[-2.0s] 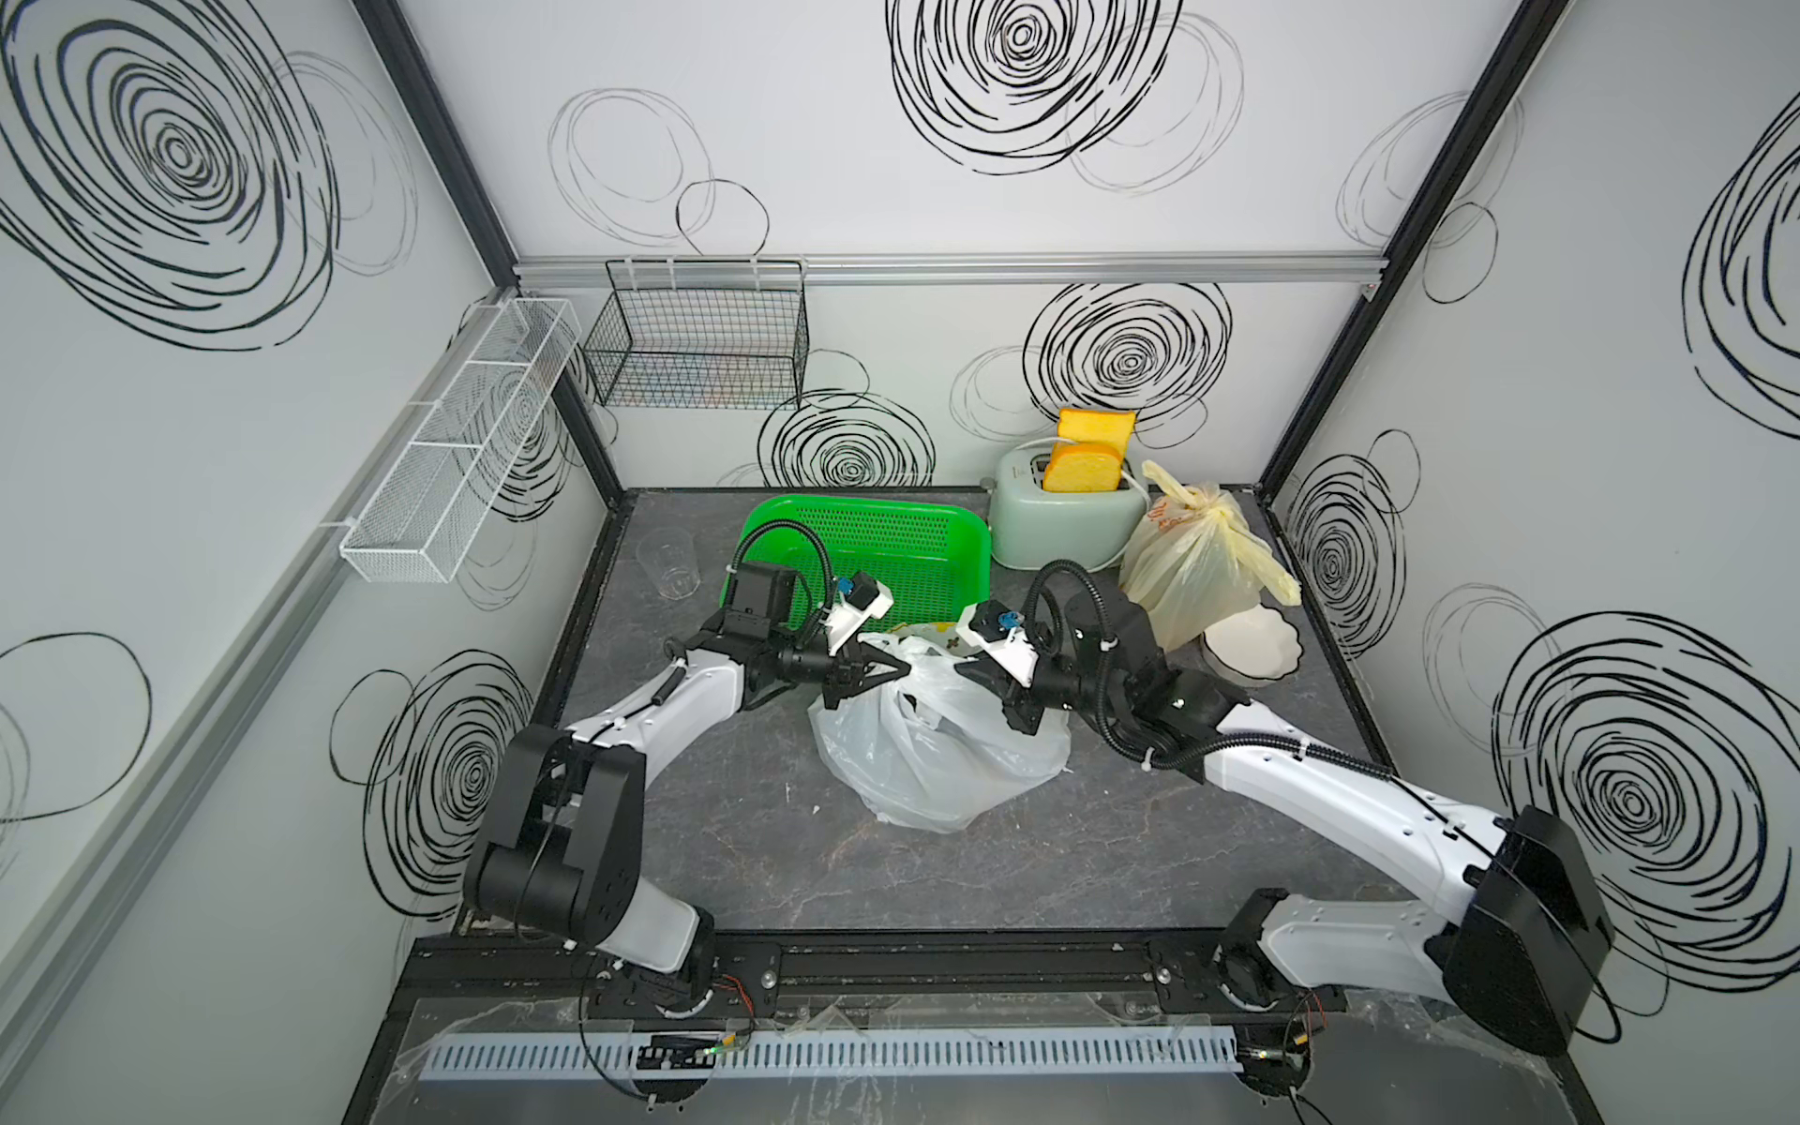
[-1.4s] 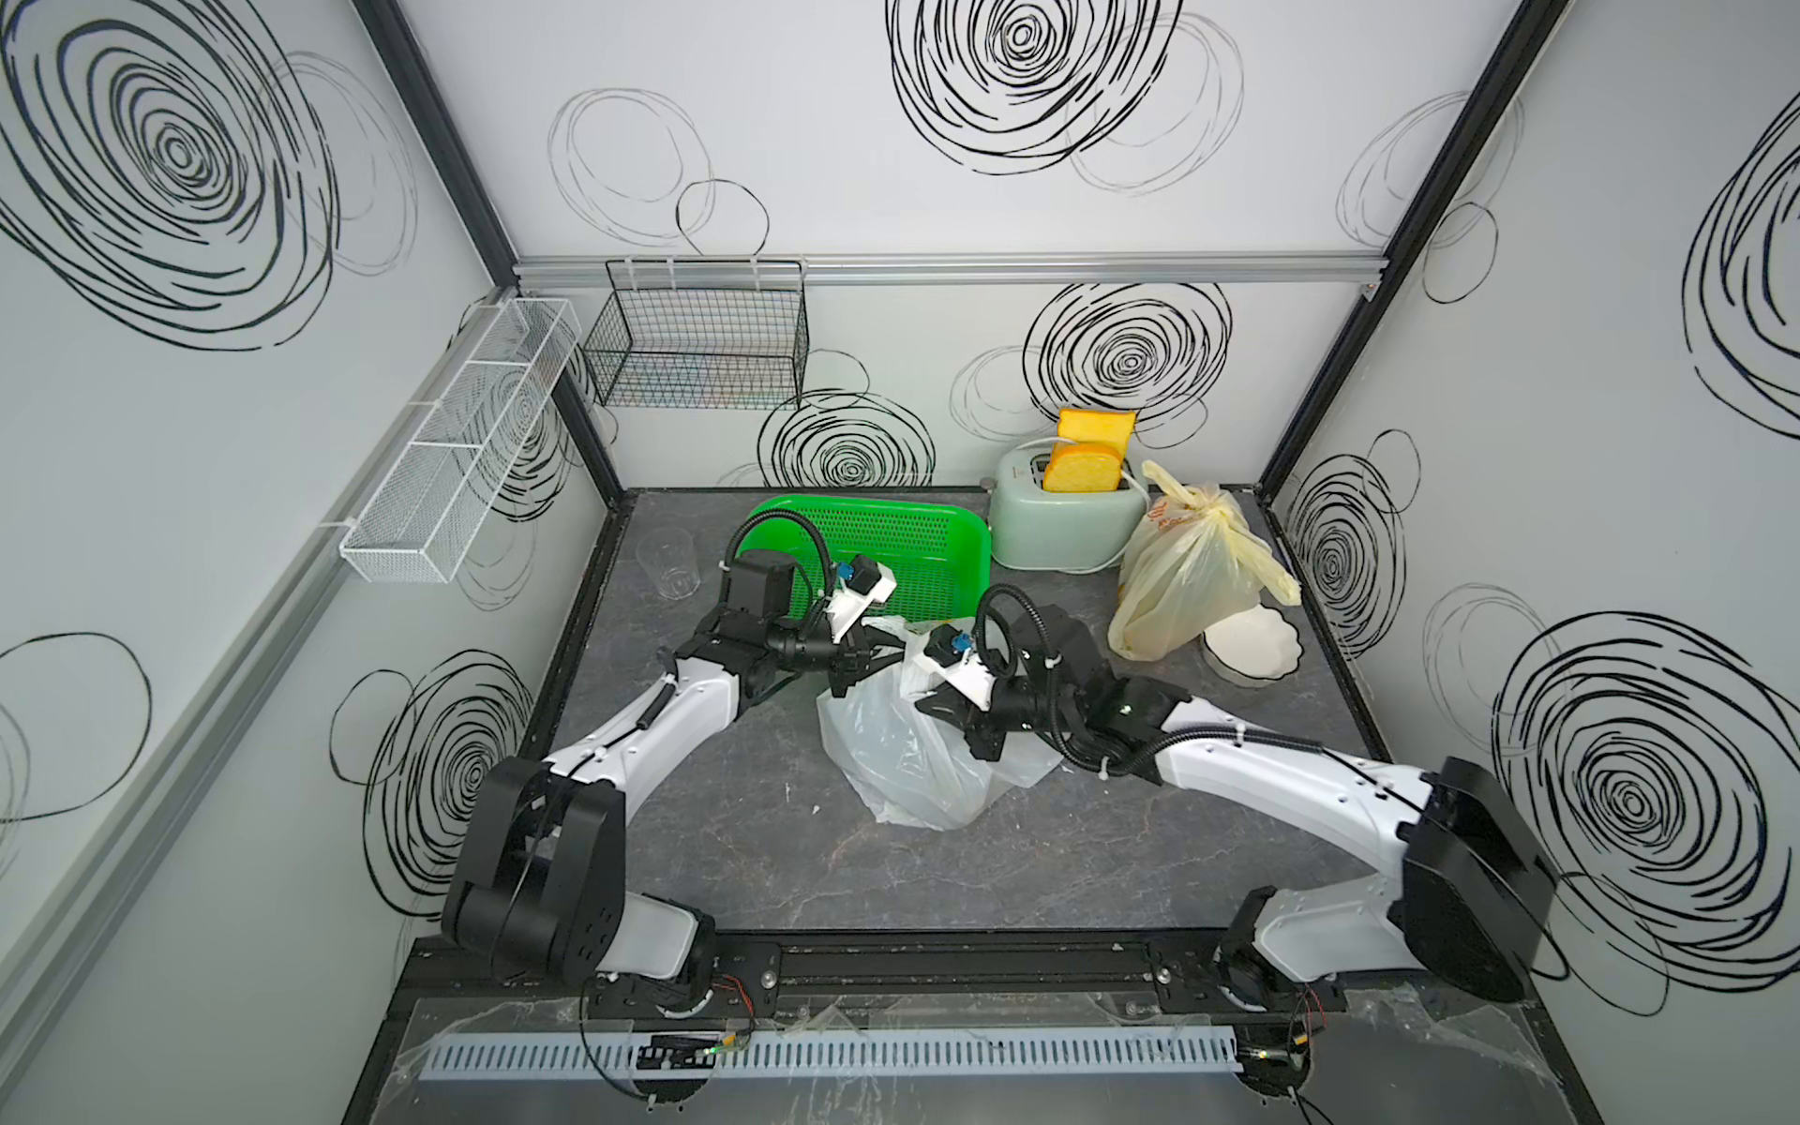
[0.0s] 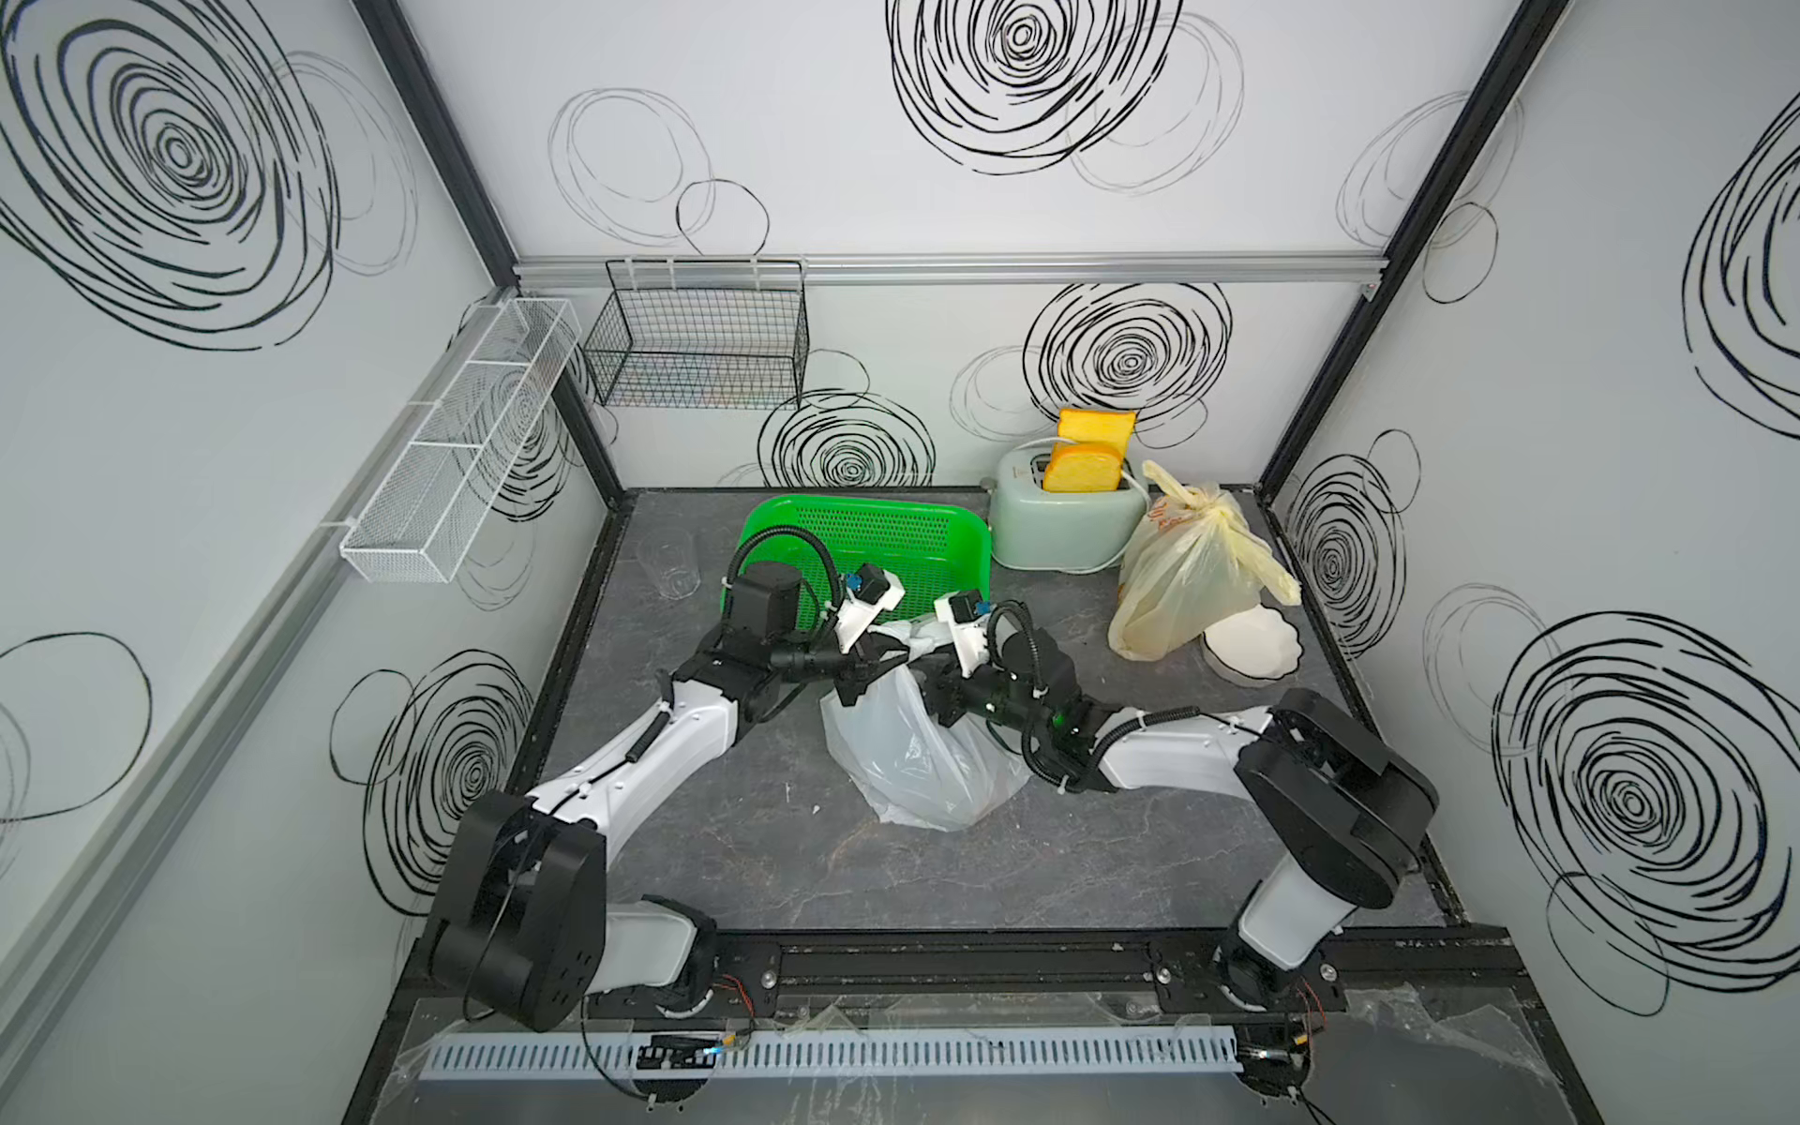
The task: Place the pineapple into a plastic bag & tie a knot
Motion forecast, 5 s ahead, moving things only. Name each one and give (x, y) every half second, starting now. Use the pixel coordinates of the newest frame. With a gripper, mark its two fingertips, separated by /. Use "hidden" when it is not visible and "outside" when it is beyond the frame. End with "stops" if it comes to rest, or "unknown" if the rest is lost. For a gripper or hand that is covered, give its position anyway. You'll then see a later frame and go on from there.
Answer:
left gripper: (911, 650)/(908, 658) (922, 644)/(920, 652) (925, 647)/(922, 655) (922, 655)/(920, 664) (922, 657)/(919, 665) (920, 660)/(917, 668) (919, 663)/(916, 672) (918, 670)/(915, 678) (917, 681)/(914, 689) (928, 726)/(928, 737) (978, 730)/(978, 739)
right gripper: (920, 669)/(917, 678) (931, 706)/(982, 765) (982, 616)/(1024, 675) (953, 630)/(1015, 695) (946, 635)/(999, 696) (928, 642)/(965, 693) (923, 644)/(941, 685) (925, 650)/(932, 676) (915, 638)/(920, 651) (918, 646)/(919, 655) (942, 652)/(942, 660)

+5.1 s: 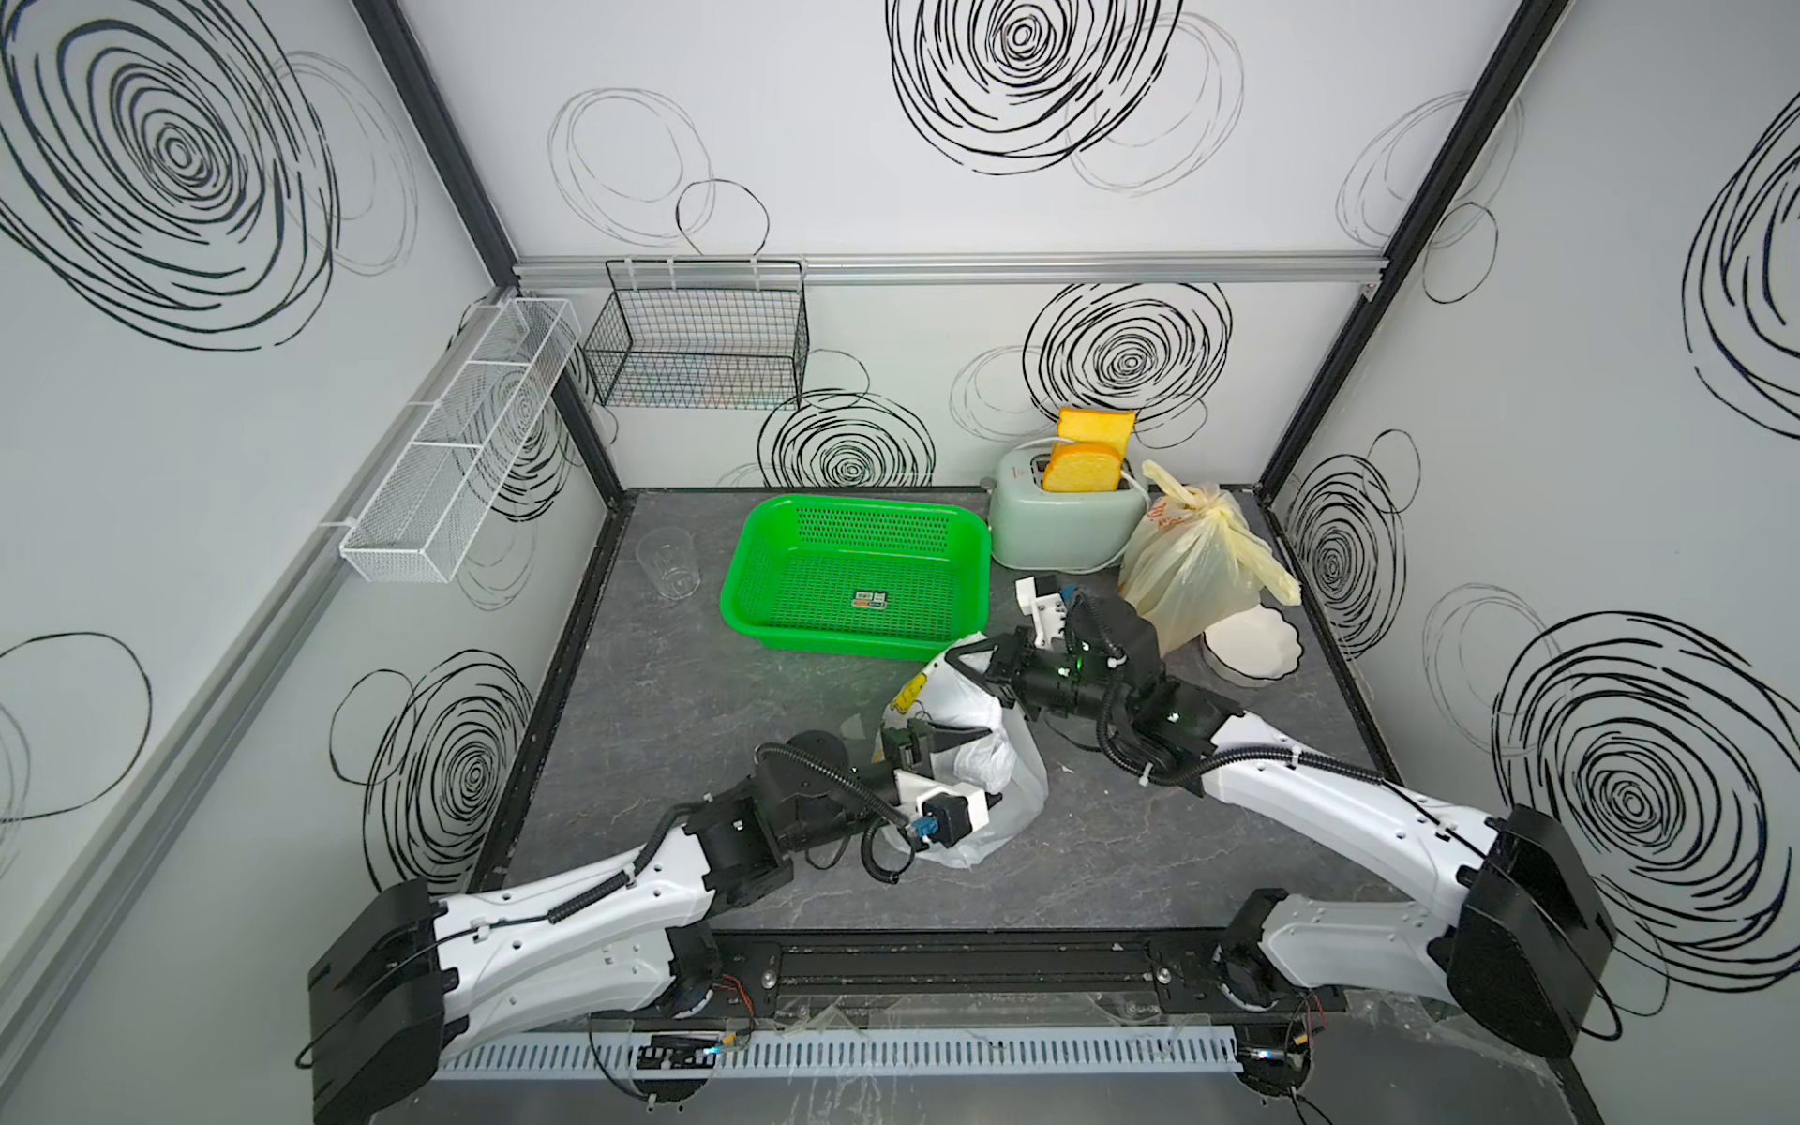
white plastic bag: (965, 757) (981, 754) (997, 752) (1015, 755) (1018, 765) (1011, 770) (1001, 775) (998, 783) (1001, 790) stops
left gripper: (990, 728)/(990, 737) (986, 731)/(988, 739) (983, 733)/(985, 742) (971, 738)/(974, 747) (959, 751)/(962, 759) (947, 742)/(950, 750) (952, 740)/(955, 748) (935, 746)/(938, 755) (947, 748)/(950, 757) (967, 748)/(970, 757) (945, 751)/(948, 759)
right gripper: (948, 652)/(948, 661) (954, 662)/(955, 670) (960, 671)/(962, 680) (966, 688)/(969, 696) (953, 700)/(956, 709) (946, 724)/(949, 732) (941, 722)/(943, 730) (955, 713)/(958, 722) stops

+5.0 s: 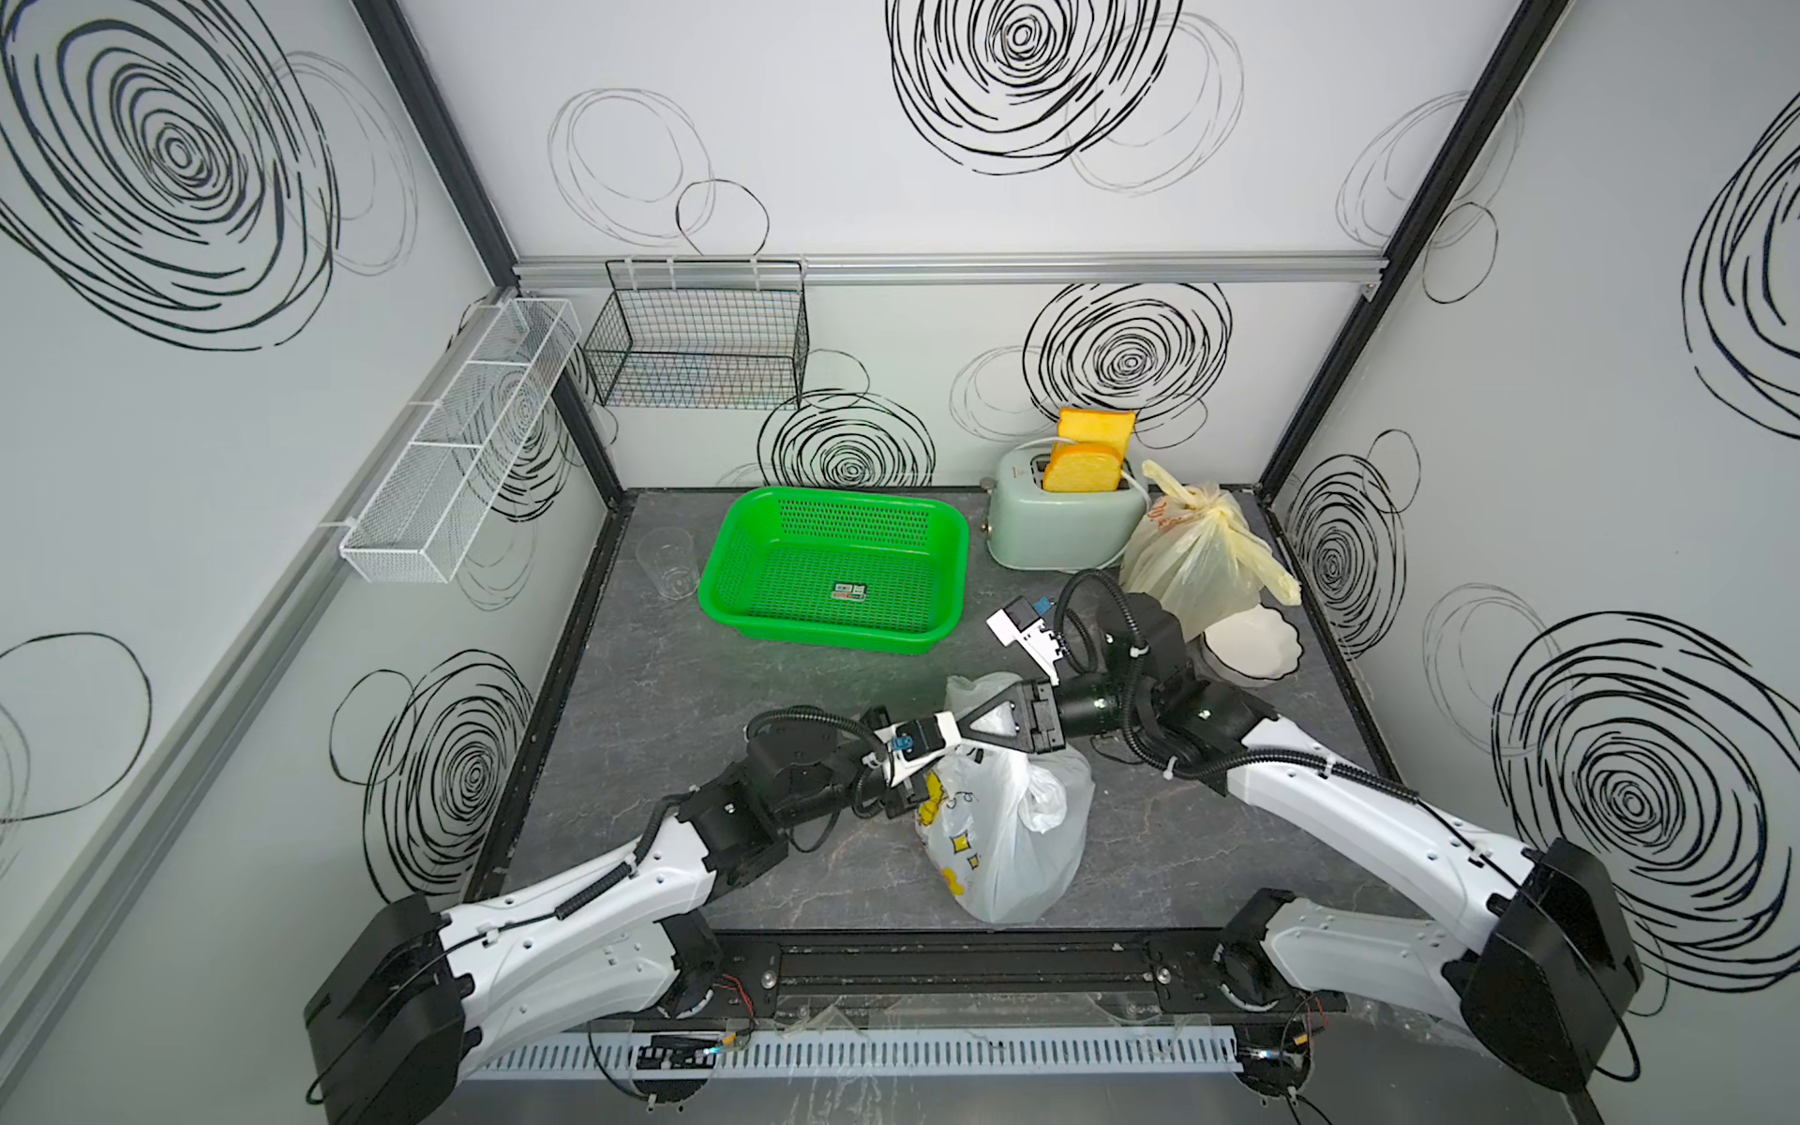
white plastic bag: (1004, 802) (1027, 776) (1057, 769) (1065, 763) (1068, 760) (1069, 759) (1066, 762) (1057, 768) (1020, 751) (953, 702) (1029, 721)
left gripper: (945, 751)/(948, 759) (973, 731)/(976, 740) (980, 729)/(983, 737) (1002, 699)/(1005, 708) (1007, 692)/(1010, 700) (1005, 692)/(1008, 700) (994, 684)/(997, 692) (970, 664)/(973, 672) (953, 648)/(955, 657) (930, 631)/(933, 639) (916, 636)/(919, 645)
right gripper: (956, 723)/(959, 731) (1027, 723)/(1029, 731) (1022, 725)/(1025, 734) (1023, 737)/(1026, 745) (1016, 753)/(1027, 778) (1007, 727)/(1018, 757) (1017, 706)/(1022, 725) (1055, 734)/(1060, 745) (1096, 714)/(1098, 726) (1127, 665)/(1127, 676) (1156, 658)/(1156, 669)

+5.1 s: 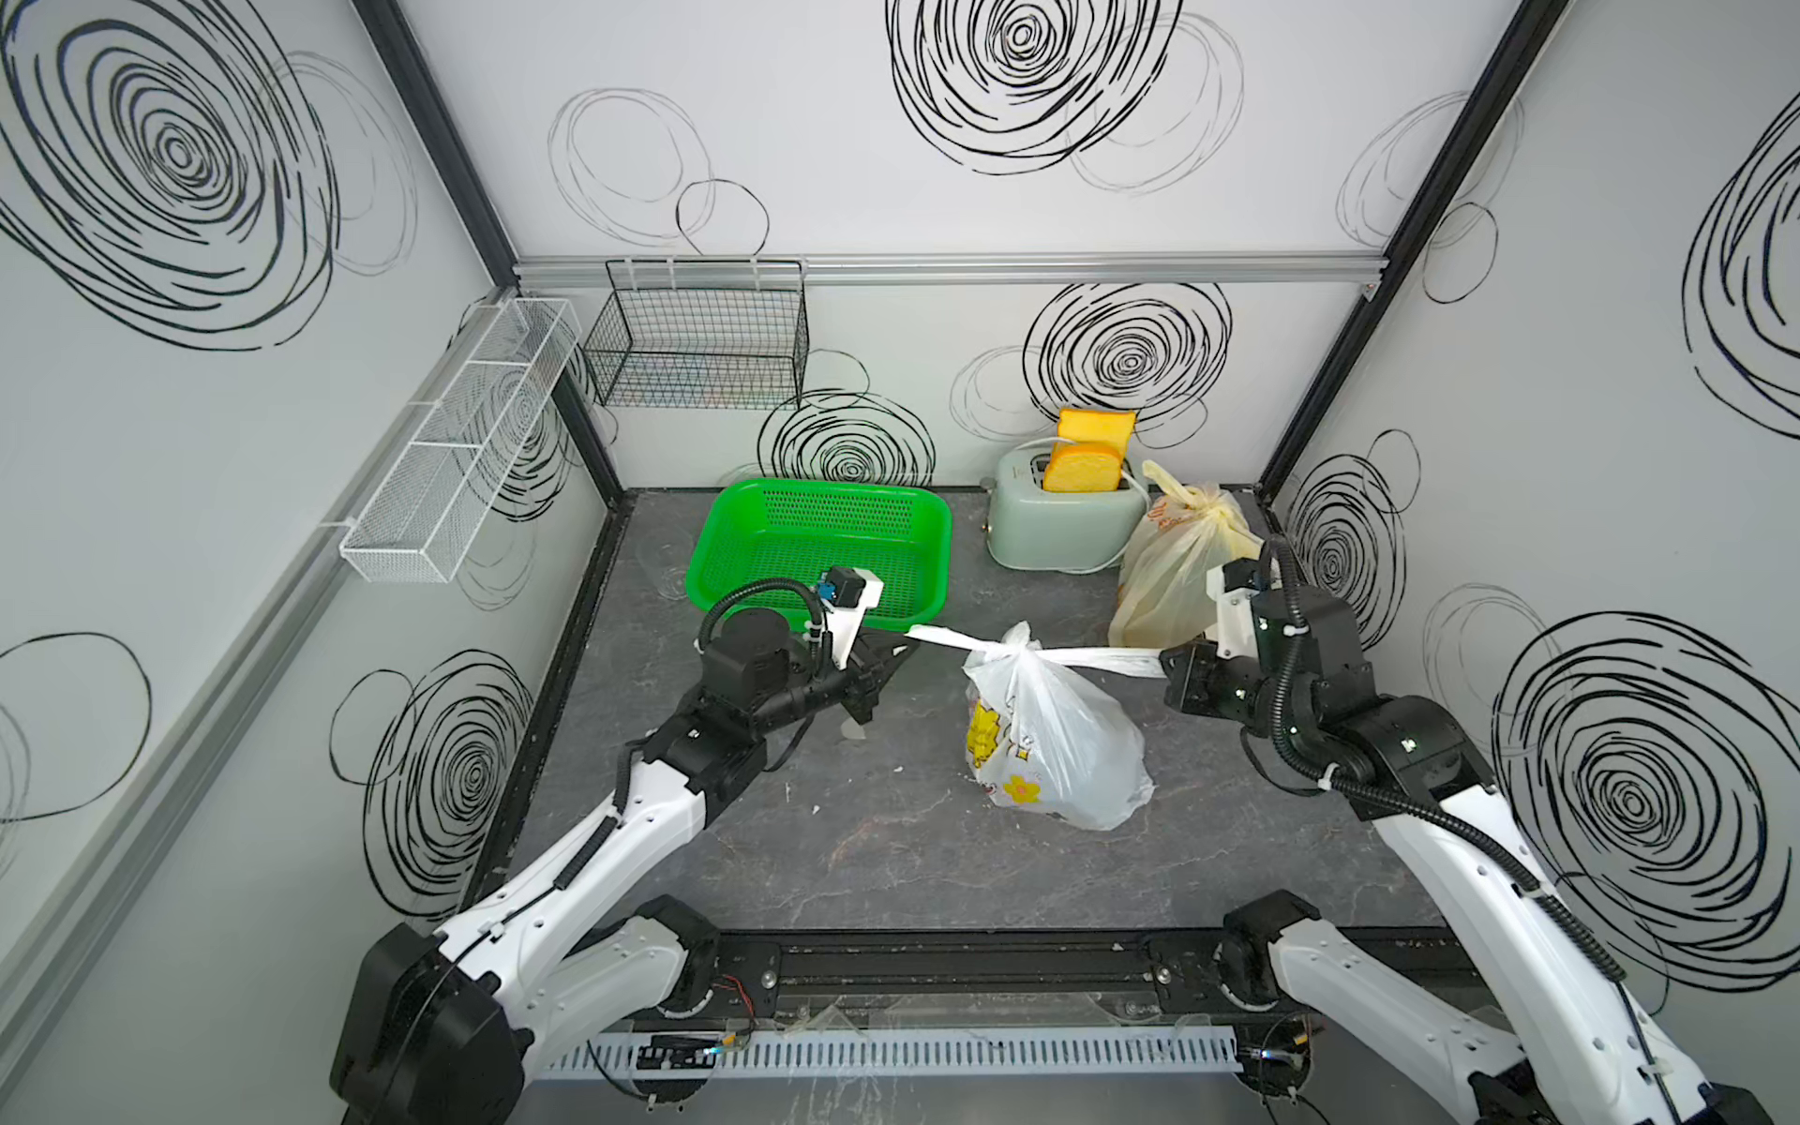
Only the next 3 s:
white plastic bag: (1052, 728) (1019, 738) (1000, 743) stops
left gripper: (914, 638)/(917, 647) (873, 688)/(876, 697) (845, 701)/(852, 728) (821, 661)/(838, 734) (759, 633)/(689, 641) stops
right gripper: (1162, 658)/(1162, 669) (1148, 716)/(1148, 728) (1146, 726)/(1149, 749) (1164, 678)/(1173, 731) (1187, 703)/(1246, 712) (1171, 667)/(1238, 668) (1159, 638)/(1232, 633)

